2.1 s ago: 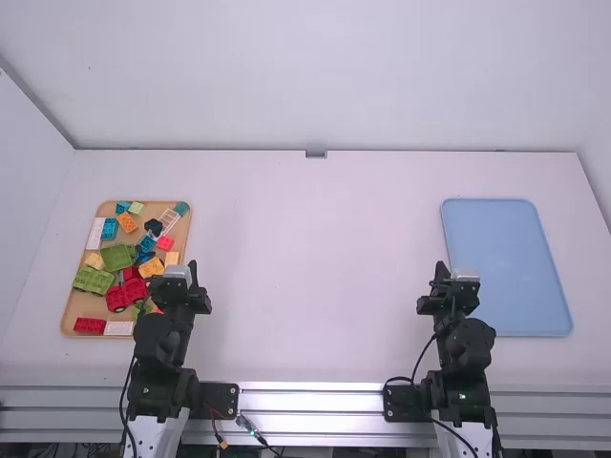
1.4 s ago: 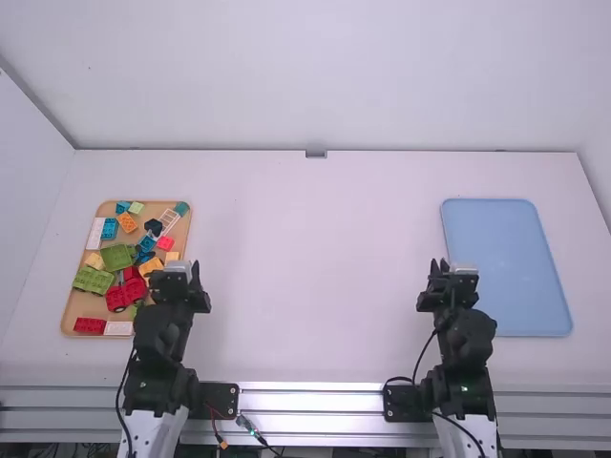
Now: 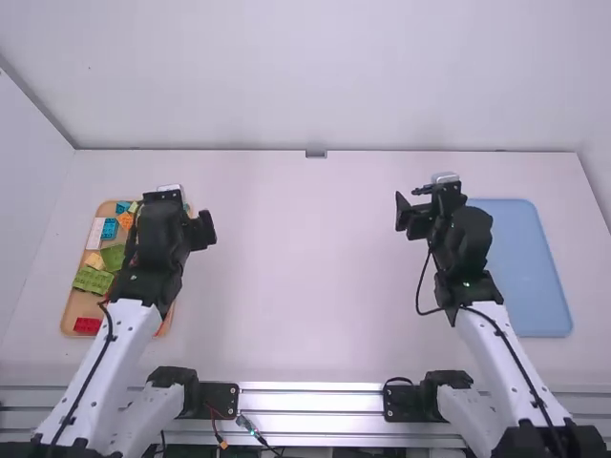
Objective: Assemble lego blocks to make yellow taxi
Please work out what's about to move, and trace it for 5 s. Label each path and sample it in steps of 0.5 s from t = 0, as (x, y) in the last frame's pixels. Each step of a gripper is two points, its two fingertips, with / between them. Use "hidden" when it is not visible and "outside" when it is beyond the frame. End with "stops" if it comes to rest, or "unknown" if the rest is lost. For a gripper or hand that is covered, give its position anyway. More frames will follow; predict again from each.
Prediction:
yellow lego car base: hidden (156, 276) (156, 276) (156, 276) (156, 276) (156, 276) (157, 276) (158, 277) (156, 275) (154, 246) (192, 190)
robot's left gripper: (167, 219)/(206, 212) (127, 259)/(166, 236) (127, 288)/(162, 262) (138, 295)/(172, 272) (139, 291)/(170, 268) (143, 291)/(169, 272) (145, 294)/(172, 276) (147, 295)/(174, 278) (150, 291)/(170, 279) (142, 277)/(163, 265) (170, 196)/(194, 198)
robot's right gripper: (397, 193)/(437, 186) (386, 182)/(429, 171) (377, 182)/(420, 169) (373, 179)/(416, 165) stops

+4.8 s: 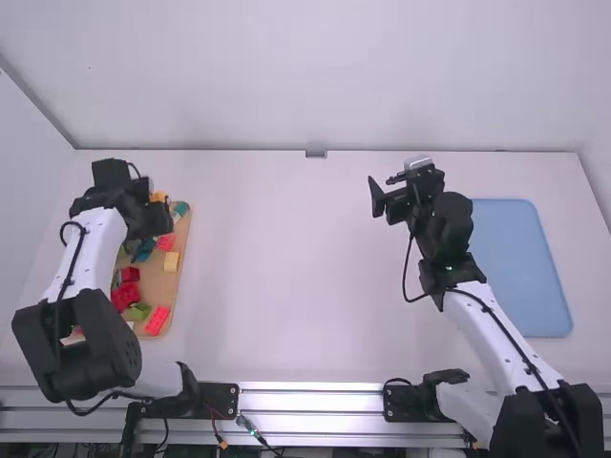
yellow lego car base: (153, 206) (251, 166) (284, 219) (316, 272) (314, 276) (309, 279) stops
robot's left gripper: (147, 229)/(170, 223) (229, 173)/(249, 186) (287, 227)/(291, 247) (303, 260)/(303, 280) (300, 267)/(302, 287) (300, 267)/(302, 287) (296, 248)/(301, 282) (214, 174)/(243, 200) (129, 222)/(171, 221) (150, 257)/(174, 255) (157, 257)/(179, 255)
robot's right gripper: (370, 178)/(413, 162) (370, 180)/(412, 164) (370, 181)/(413, 163) (369, 183)/(412, 165) (356, 209)/(392, 184) (344, 219)/(381, 191) (348, 213)/(385, 186) (347, 211)/(385, 184) (347, 206)/(385, 178) (344, 198)/(384, 170) (344, 196)/(384, 168)

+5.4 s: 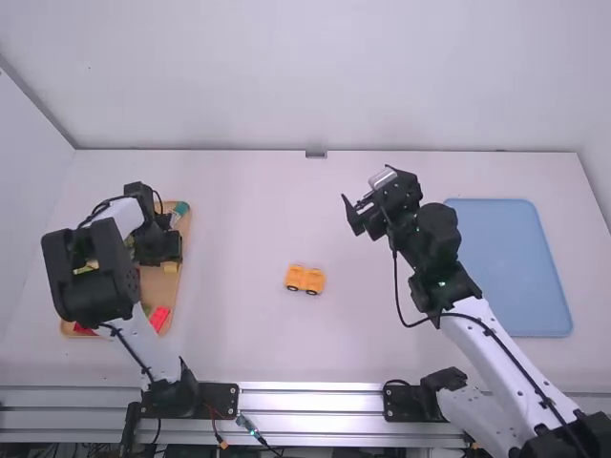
pale yellow lego brick: (172, 261) (171, 262) (170, 262) (170, 262) hidden hidden hidden (266, 275) stops
robot's left gripper: (161, 264)/(180, 261) (163, 263)/(178, 262) (165, 264)/(179, 263) (165, 264)/(175, 264) (181, 231)/(190, 233) (255, 239)/(257, 248) (263, 261)/(263, 271) (261, 273)/(261, 286) (260, 259)/(261, 293) (259, 236)/(261, 270) (253, 242)/(265, 272)
robot's right gripper: (344, 195)/(384, 167) (344, 194)/(384, 166) (338, 196)/(379, 167) (338, 197)/(379, 168) (346, 197)/(386, 171) (351, 198)/(392, 174) (359, 195)/(401, 173) (356, 199)/(397, 176) (357, 200)/(398, 177) (355, 203)/(395, 178) (349, 207)/(387, 180)

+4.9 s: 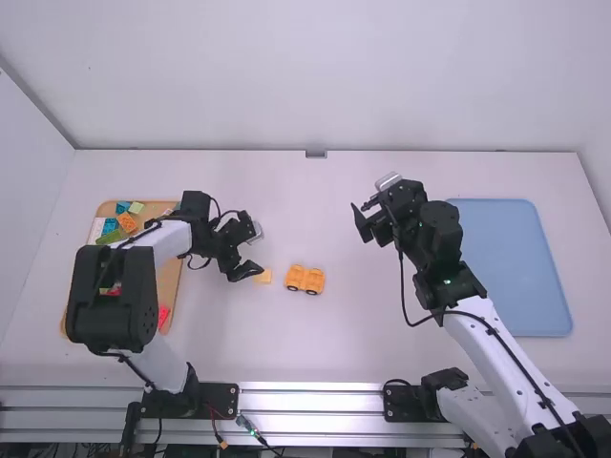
robot's left gripper: (253, 240)/(263, 270) (261, 258)/(261, 293) (264, 246)/(266, 282) (264, 249)/(267, 285) (265, 252)/(268, 288) (267, 256)/(268, 291) (267, 264)/(268, 287) (266, 270)/(266, 285) (266, 268)/(266, 281) stops
robot's right gripper: (352, 205)/(390, 179) (338, 227)/(369, 194) (323, 255)/(344, 222) (316, 266)/(330, 232) (310, 275)/(325, 240) (310, 281)/(328, 249) (305, 286)/(322, 254) (305, 286)/(322, 254) (308, 288)/(326, 257) (306, 289)/(323, 259) (305, 291)/(318, 259)

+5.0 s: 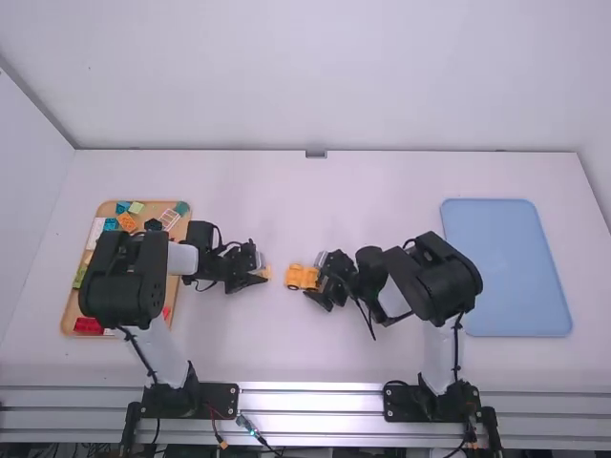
pale yellow lego brick: (262, 273) (262, 272) (263, 272) (264, 268) (274, 265) (285, 267) (291, 270) (297, 272) (299, 275) (300, 278) (301, 280)
robot's left gripper: (266, 269)/(267, 279) (266, 269)/(267, 279) (266, 269)/(267, 279) (266, 265)/(269, 274) (279, 258)/(280, 268) (290, 262)/(291, 273) (297, 267)/(297, 278) (301, 267)/(301, 278) (306, 272)/(306, 283) stops
robot's right gripper: (305, 291)/(318, 259) (300, 289)/(309, 257) (302, 286)/(308, 264) (302, 285)/(308, 264) (303, 290)/(310, 263) (303, 285)/(308, 265) (310, 290)/(313, 269) stops

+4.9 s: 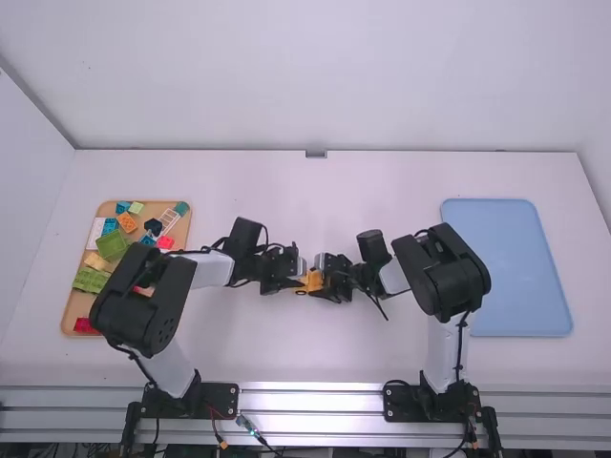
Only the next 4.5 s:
robot's left gripper: (303, 273)/(303, 284) (304, 273)/(304, 284) (305, 274)/(305, 285) (304, 274)/(304, 284) (302, 266)/(303, 291) (302, 255)/(303, 285) (306, 274)/(306, 274) stops

